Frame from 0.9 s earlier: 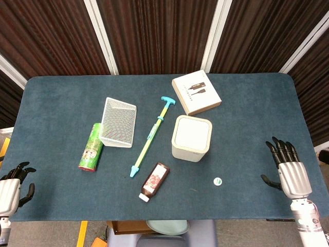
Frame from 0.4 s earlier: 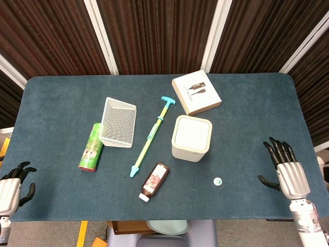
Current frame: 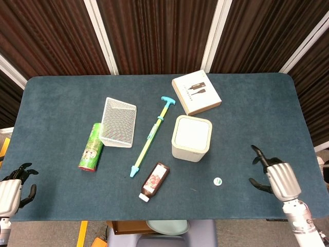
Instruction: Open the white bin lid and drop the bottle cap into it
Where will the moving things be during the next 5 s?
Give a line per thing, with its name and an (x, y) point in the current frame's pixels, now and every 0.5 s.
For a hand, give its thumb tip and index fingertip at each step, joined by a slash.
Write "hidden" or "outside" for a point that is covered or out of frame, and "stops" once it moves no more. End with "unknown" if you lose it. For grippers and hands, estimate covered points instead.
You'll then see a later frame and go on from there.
white bin lid: (192, 134) (192, 134) (192, 134) (192, 134) (192, 134) (193, 129) (196, 118) stops
right robot hand: (250, 179)/(252, 146) (224, 165)/(212, 144) (208, 159)/(195, 140) (205, 161)/(193, 142) (204, 162)/(191, 142) (214, 158)/(203, 135) (239, 156)/(238, 129) (235, 177)/(230, 155) (229, 187)/(223, 170) (224, 187)/(217, 174) (221, 188)/(215, 176)

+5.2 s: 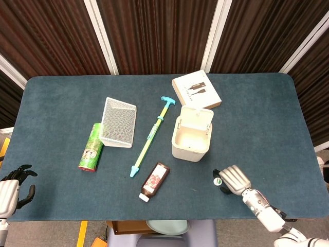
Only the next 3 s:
white and green bottle cap: (217, 182) (219, 179) (221, 170) (213, 147) (196, 135) hidden hidden
right robot hand: (221, 188)/(214, 177) (222, 183)/(217, 175) (223, 175)/(219, 166) (215, 152)/(212, 142) (199, 142)/(195, 129) (212, 154)/(206, 130) (242, 166)/(240, 137)

